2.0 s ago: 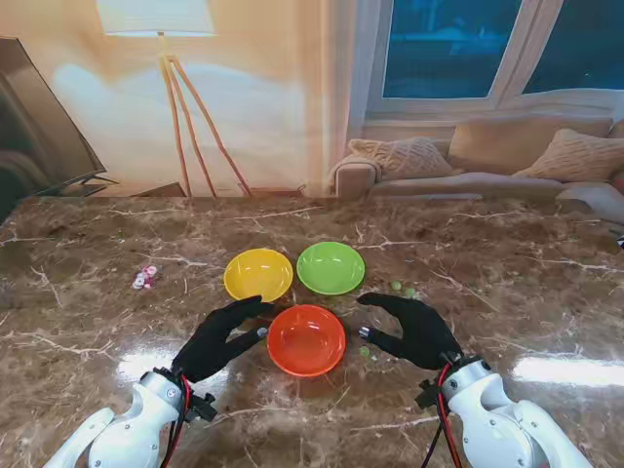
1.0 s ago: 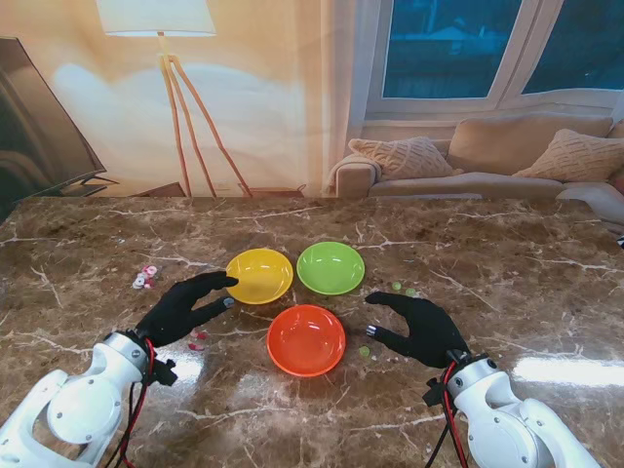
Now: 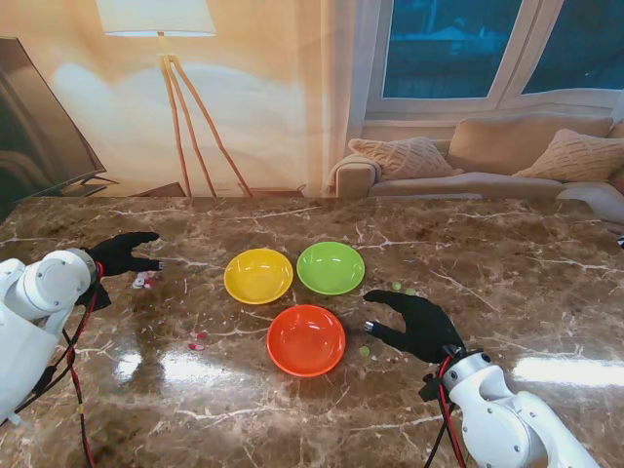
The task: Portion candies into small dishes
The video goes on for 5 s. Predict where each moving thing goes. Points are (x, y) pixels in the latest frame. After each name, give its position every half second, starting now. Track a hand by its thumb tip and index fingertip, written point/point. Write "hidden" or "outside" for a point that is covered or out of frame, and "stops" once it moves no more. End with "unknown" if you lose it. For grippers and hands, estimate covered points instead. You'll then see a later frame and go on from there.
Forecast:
pink and white candy cluster: (144, 278) (144, 278) (144, 278) (146, 279) (162, 276) (195, 254) (237, 248) (269, 275) stops
left hand: (163, 265)/(159, 236) (158, 279)/(149, 254) (153, 283)/(155, 264) (153, 285)/(160, 270) (170, 280)/(177, 269) (203, 260)/(210, 249) (244, 254)/(252, 243) (270, 255)/(270, 244) (237, 254)/(238, 243) (184, 295)/(188, 283) (181, 328)/(195, 313)
right hand: (366, 326)/(364, 296) (368, 325)/(366, 297) (368, 326)/(366, 299) (368, 327)/(366, 300) (370, 327)/(369, 300) (372, 325)/(372, 299) (376, 324)/(376, 298) (383, 324)/(381, 298) (383, 323)/(381, 297) (378, 325)/(378, 299) (376, 324)/(375, 298)

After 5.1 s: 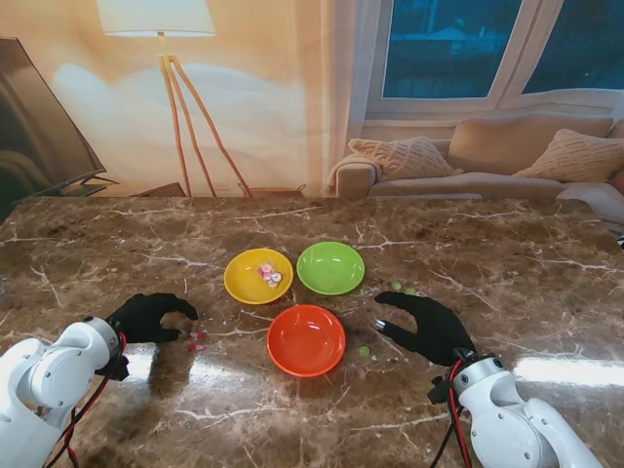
pink and red candy: (198, 335) (198, 335) (198, 335) (198, 335) (198, 335) (198, 335) (198, 333) (187, 333) stops
left hand: (180, 333)/(196, 318) (186, 338)/(200, 325) (189, 334)/(201, 323) (192, 340)/(201, 330) (190, 339)/(204, 329) (191, 336)/(206, 327) (190, 335)/(200, 330) (183, 336)/(195, 330) (181, 336)/(190, 329) stops

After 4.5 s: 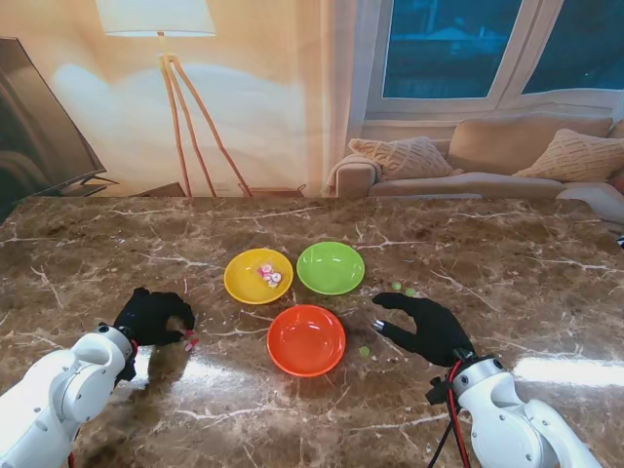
pink and red candy: (185, 332) (186, 333) (187, 333) (187, 333) (188, 332) (189, 332) (188, 332) (203, 315) (257, 302) (293, 311) (301, 333)
left hand: (183, 335)/(189, 330) (183, 335)/(189, 330) (183, 334)/(189, 330) (184, 333)/(189, 330) (185, 331)/(190, 330) (185, 332)/(190, 329) (184, 332)/(188, 328) (198, 314)/(203, 311) (252, 300)/(257, 297) (289, 308)/(295, 305) (293, 314)/(299, 310)

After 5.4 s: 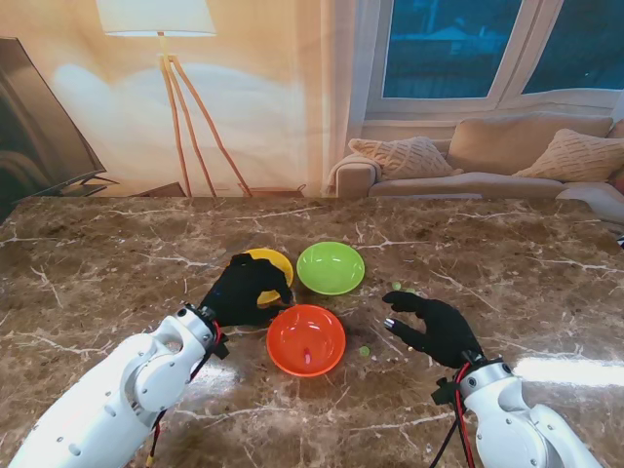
left hand: (282, 309)/(289, 301) (200, 326)/(199, 315) (191, 349)/(184, 336) (191, 355)/(183, 342) (192, 350)/(188, 339) (190, 344)/(193, 336) (189, 343)/(194, 335) (189, 342)/(193, 335) (193, 344)/(199, 337) (198, 345)/(206, 339) (197, 345)/(202, 342)

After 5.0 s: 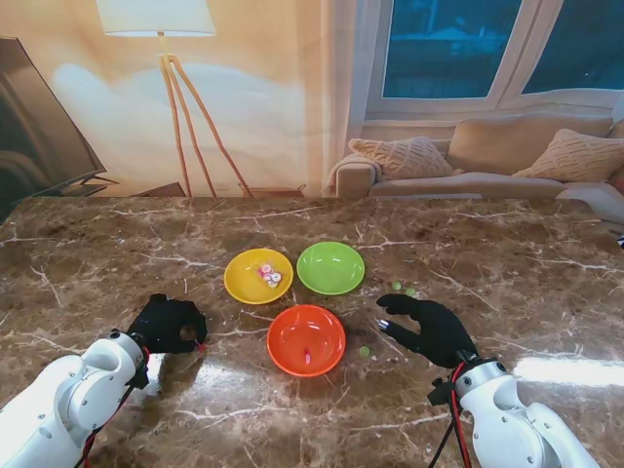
pink and red candy: (201, 346) (201, 347) (201, 347) (203, 347) (205, 345) (202, 339) (238, 316) (273, 313) (288, 321) (311, 344) (315, 349)
left hand: (197, 345)/(202, 342) (197, 345)/(202, 343) (198, 345)/(203, 343) (200, 344)/(205, 344) (201, 341)/(206, 341) (198, 334)/(203, 332) (234, 311)/(240, 309) (268, 308)/(274, 307) (283, 314)/(289, 313) (276, 309)/(281, 296) (250, 294)/(250, 272)

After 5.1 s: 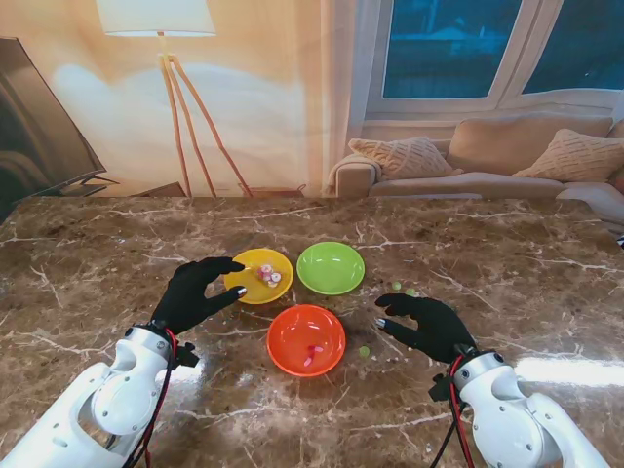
left hand: (245, 291)/(244, 267) (240, 292)/(238, 270) (235, 292)/(232, 272) (232, 292)/(229, 272) stops
right hand: (376, 322)/(375, 301) (387, 323)/(387, 301) (401, 328)/(400, 306) (424, 346)/(417, 327) (421, 353)/(414, 335) (418, 353)/(413, 340) (417, 352)/(415, 344) (417, 353)/(415, 345) (417, 352)/(414, 344) (418, 349)/(415, 341) (417, 346)/(414, 338)

